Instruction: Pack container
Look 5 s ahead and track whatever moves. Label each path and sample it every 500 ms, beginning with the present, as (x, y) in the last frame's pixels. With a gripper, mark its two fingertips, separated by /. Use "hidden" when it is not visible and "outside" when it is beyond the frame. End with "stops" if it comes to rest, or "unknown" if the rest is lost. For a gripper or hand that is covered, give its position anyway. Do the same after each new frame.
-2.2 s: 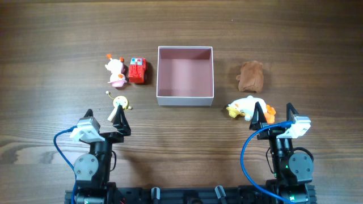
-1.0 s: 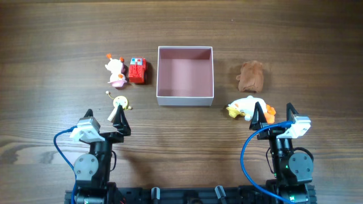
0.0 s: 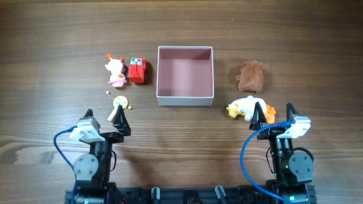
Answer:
brown plush animal: (251, 76) (251, 76) (251, 76) (251, 76) (251, 76) (250, 77) (246, 59) (236, 35) (222, 47) (208, 59) (200, 68)
robot's right gripper: (259, 103)/(287, 104) (255, 105)/(283, 103) (255, 95)/(286, 94) (248, 62)/(278, 62) (244, 54)/(273, 51) (240, 71)/(263, 71) (255, 70)/(256, 70) (213, 37)/(216, 37) (193, 56)/(196, 56) (196, 59)/(199, 59) (196, 64)/(199, 64)

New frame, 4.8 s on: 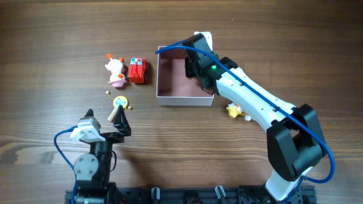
white plush duck: (251, 109) (251, 109) (251, 109) (251, 109) (251, 109) (251, 109) (251, 109) (251, 109) (251, 109) (250, 109) (251, 102)
robot's right gripper: (196, 61)/(199, 61) (200, 66)/(202, 66) (196, 67)/(209, 66) (193, 61)/(212, 60) (223, 69)/(254, 66) (246, 85)/(276, 93) (241, 101)/(268, 110) (245, 101)/(269, 111) (256, 107)/(256, 107) (247, 103)/(265, 111) (255, 108)/(256, 109)

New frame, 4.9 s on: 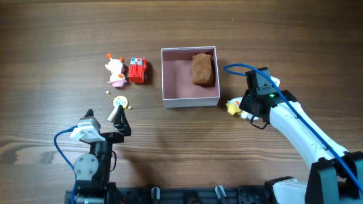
white plush duck: (250, 108) (252, 76) (204, 75) (197, 79) (198, 83) (199, 88) stops
robot's right gripper: (254, 105)/(255, 106) (255, 71)/(256, 72) (205, 69)/(206, 69) (201, 76)/(202, 76) (201, 82)/(203, 82) (202, 86)/(203, 87) (195, 86)/(209, 87) (197, 68)/(210, 69) (238, 71)/(238, 71) (227, 82)/(227, 82) (224, 91)/(225, 91)

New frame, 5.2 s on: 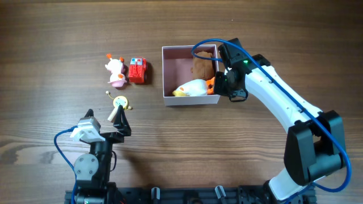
robot's left gripper: (92, 110)/(120, 106) (92, 110)/(120, 106) (92, 110)/(120, 106) (92, 110)/(120, 106) (95, 107)/(123, 106) (89, 75)/(122, 74) (110, 57)/(137, 55) (127, 51)/(154, 52) (129, 63)/(154, 64) (124, 68)/(148, 66) (126, 73)/(148, 72)
robot's right gripper: (222, 91)/(223, 91) (222, 91)/(224, 91) (240, 73)/(265, 76) (242, 72)/(269, 72) stops

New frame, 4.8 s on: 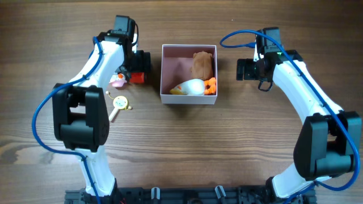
red toy fire truck: (137, 70) (137, 70) (138, 68) (141, 64) (161, 61) (179, 59) (179, 61) (177, 63) (176, 65) (174, 67) hidden
robot's left gripper: (125, 70)/(148, 69) (129, 72)/(147, 71) (132, 70)/(144, 69) (131, 64)/(144, 64) (168, 62)/(180, 65) (172, 60)/(184, 61) (171, 62)/(182, 64) (170, 62)/(181, 63) stops

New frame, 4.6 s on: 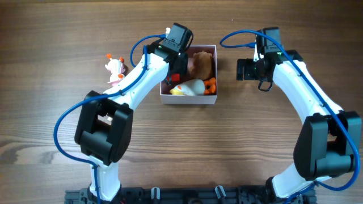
white and pink toy figure with orange antennae: (116, 71) (116, 71) (116, 71) (116, 71) (116, 71) (116, 71) (116, 71) (116, 71) (116, 71) (118, 72) (130, 57)
robot's left gripper: (166, 62)/(182, 64) (171, 61)/(174, 61) (172, 76)/(172, 76) (178, 82)/(178, 82) (176, 76)/(176, 76) (174, 77)/(174, 77) (173, 71)/(173, 71) (105, 56)/(106, 56) (99, 64)/(114, 57) (120, 76)/(120, 76) (141, 55)/(141, 55)

